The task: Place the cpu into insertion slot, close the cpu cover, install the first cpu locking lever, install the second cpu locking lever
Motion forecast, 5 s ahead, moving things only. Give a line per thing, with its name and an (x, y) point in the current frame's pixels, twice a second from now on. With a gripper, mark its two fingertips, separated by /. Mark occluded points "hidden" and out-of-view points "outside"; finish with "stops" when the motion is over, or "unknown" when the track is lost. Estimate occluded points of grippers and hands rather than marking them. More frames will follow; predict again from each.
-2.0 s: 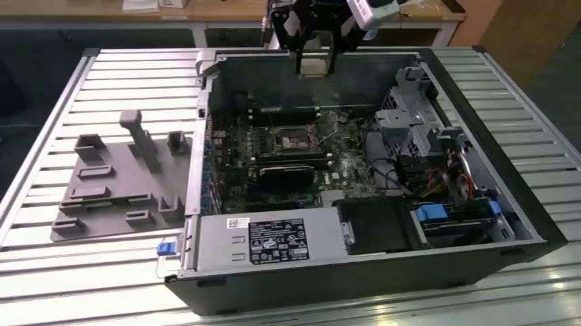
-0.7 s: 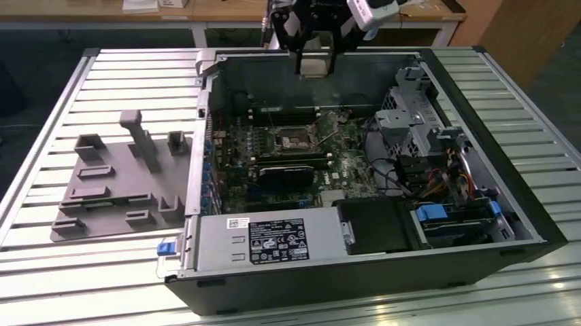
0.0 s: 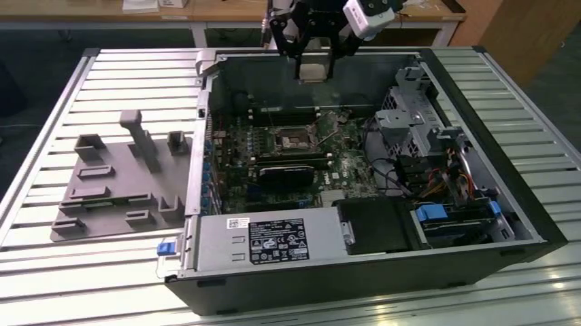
silver square cpu: (312, 72) (311, 76) (309, 80) (308, 83) (307, 86) (307, 88) (307, 91) (306, 94) (306, 96) stops
gripper: (325, 82)/(298, 83) (323, 86)/(297, 86) (321, 89)/(296, 89) (320, 92)/(294, 93) (319, 95)/(294, 95) (319, 97)/(293, 97) (318, 99)/(293, 100) (317, 102)/(293, 102) (317, 104)/(292, 104) (317, 106)/(293, 105) (317, 109)/(293, 106)

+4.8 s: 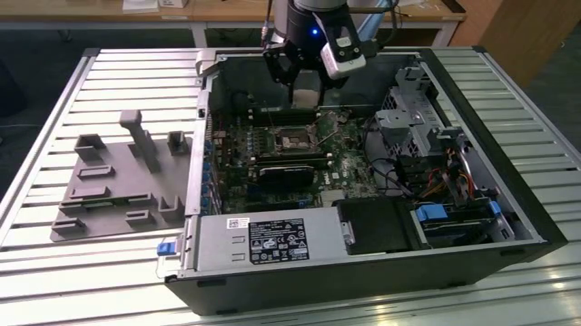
silver square cpu: (305, 99) (305, 102) (305, 104) (305, 107) (305, 108) (305, 110) (306, 111) (306, 112) (307, 114) stops
gripper: (317, 108)/(293, 105) (318, 111)/(294, 107) (318, 114)/(294, 109) (318, 116)/(295, 110) (318, 118)/(296, 111) (318, 121)/(297, 112) (318, 123)/(298, 112) (318, 124)/(299, 113) (318, 127)/(300, 114) stops

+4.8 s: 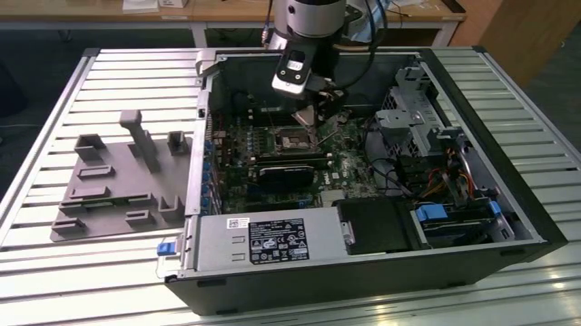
silver square cpu: (308, 116) (308, 118) (309, 120) (309, 121) (309, 123) (309, 125) (308, 127) (307, 129) stops
gripper: (317, 130)/(302, 116) (316, 132)/(303, 117) (316, 134)/(304, 118) (315, 136)/(305, 120) (314, 138)/(306, 121) (313, 140)/(306, 123) (311, 142)/(306, 125) (309, 144)/(305, 127) stops

